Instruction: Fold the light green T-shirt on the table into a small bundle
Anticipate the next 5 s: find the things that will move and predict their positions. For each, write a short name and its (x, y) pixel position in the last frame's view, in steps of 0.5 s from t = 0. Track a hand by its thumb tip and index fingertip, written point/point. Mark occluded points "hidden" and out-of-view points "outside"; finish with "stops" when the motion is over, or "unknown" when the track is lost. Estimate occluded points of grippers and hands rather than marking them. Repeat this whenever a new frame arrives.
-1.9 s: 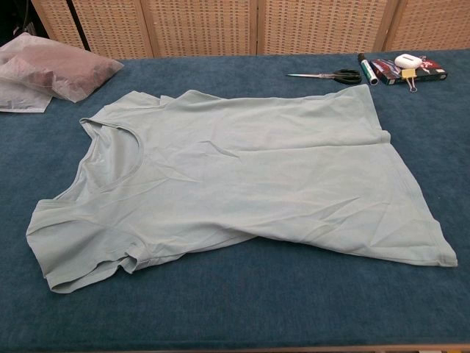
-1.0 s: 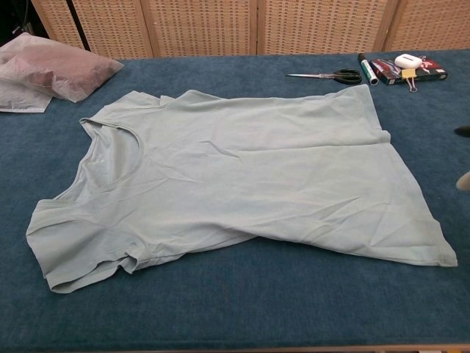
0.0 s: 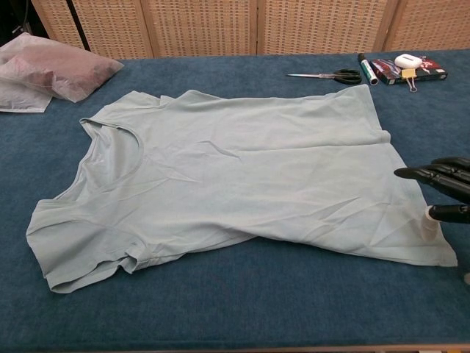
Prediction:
left robot hand: outside outside outside outside outside outside (0, 270)/(14, 227) (6, 272)/(25, 230) (31, 271)/(51, 234) (49, 268)/(70, 240) (55, 266)/(69, 249)
right robot hand: (466, 279)/(428, 238) (456, 273)/(424, 236) (445, 265)/(422, 236) (438, 257)/(428, 242) (437, 253)/(436, 245) (438, 250)/(437, 242) (440, 247)/(439, 240) (441, 247)/(440, 240) (441, 246)/(440, 239) (442, 244)/(442, 237) (443, 243)/(443, 236)

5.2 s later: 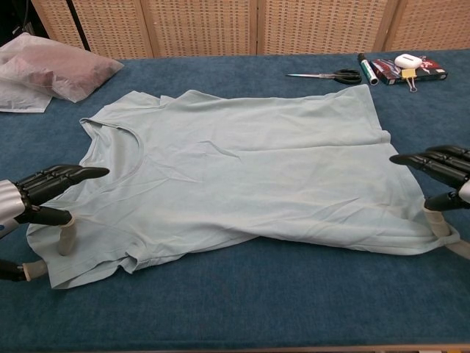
light green T-shirt: (231, 179) (231, 179) (227, 187) (225, 216) (225, 248) (223, 268) (222, 264) (223, 240) (224, 216) (219, 205) (219, 202)
left robot hand: (55, 265)/(64, 253) (47, 270)/(56, 257) (21, 283)/(29, 270) (4, 325)/(5, 312) (0, 349)/(0, 346) (0, 352)/(0, 352) (0, 332)/(0, 323) (0, 245)/(2, 235) (14, 177)/(19, 168) (46, 153)/(50, 144) (63, 149)/(65, 140)
right robot hand: (444, 242)/(443, 235) (443, 247)/(442, 240) (444, 268)/(444, 260) (466, 324)/(466, 315) (469, 349)/(469, 348) (469, 352)/(469, 352) (469, 332)/(469, 325) (461, 226)/(461, 217) (434, 165)/(434, 156) (405, 150)/(402, 139) (406, 161)/(384, 131)

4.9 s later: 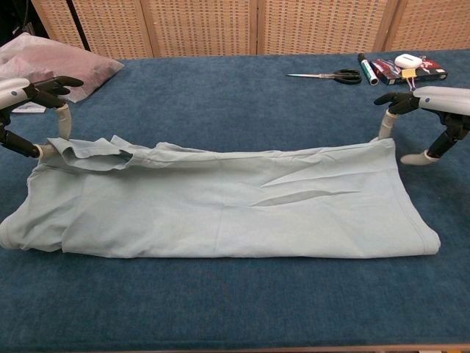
left robot hand: (61, 149)/(64, 140) (69, 151)/(72, 141) (73, 150)/(73, 141) (62, 144)/(76, 104) (75, 153)/(95, 104) (95, 164)/(121, 111) (122, 163)/(144, 112) (121, 146)/(140, 97) (107, 117)/(123, 67) (68, 122)/(91, 67) (31, 153)/(64, 101)
right robot hand: (402, 160)/(383, 139) (424, 165)/(387, 98) (469, 153)/(454, 84) outside outside outside outside outside outside outside outside

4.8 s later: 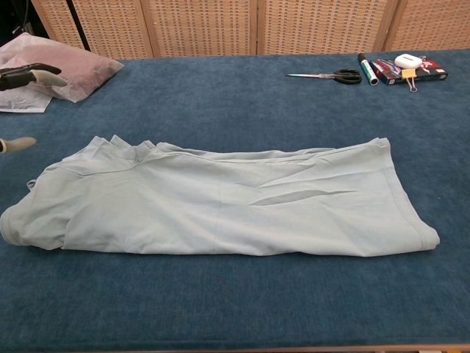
light green T-shirt: (220, 200) (220, 200) (220, 200) (220, 200) (220, 200) (220, 200) (219, 200) (219, 199) (201, 198) (161, 195) (103, 190)
left robot hand: (34, 140)/(66, 84) (25, 172)/(62, 128) (21, 193)/(61, 157) (27, 196)/(59, 168) (34, 196)/(59, 176) (39, 194)/(54, 178) (41, 186)/(54, 175) (42, 183)/(54, 172) (19, 168)/(31, 159) (4, 157)/(8, 147) outside

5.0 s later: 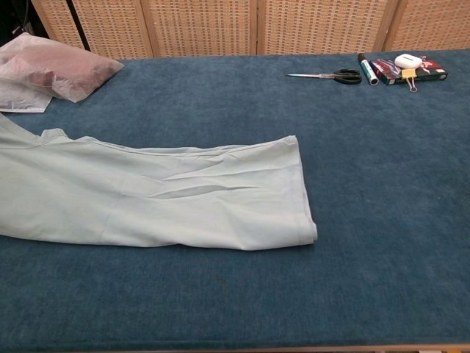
light green T-shirt: (103, 190) (57, 186) (11, 183) (11, 182) (16, 181) (41, 178) (60, 177) (68, 181) (73, 183) stops
left robot hand: outside outside outside outside outside (19, 66)/(27, 69) (72, 98)/(86, 94) (95, 121)/(110, 116) (113, 141)/(127, 138) (128, 166)/(156, 144) (130, 148)/(186, 77)

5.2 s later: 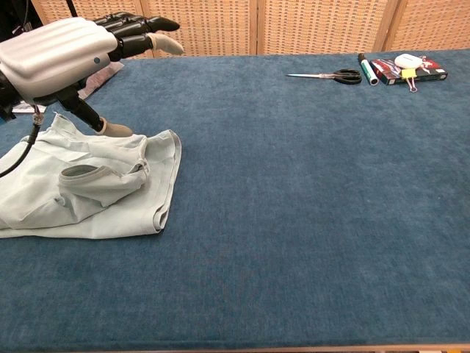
left robot hand: (131, 133)/(183, 52) (38, 155)/(63, 120) (45, 190)/(64, 162) (60, 192)/(77, 165) (72, 195)/(85, 171) (79, 198)/(85, 179) (83, 201)/(84, 185) (84, 219)/(102, 189) (81, 222)/(123, 163) (86, 189)/(125, 109) (109, 186)/(148, 112)

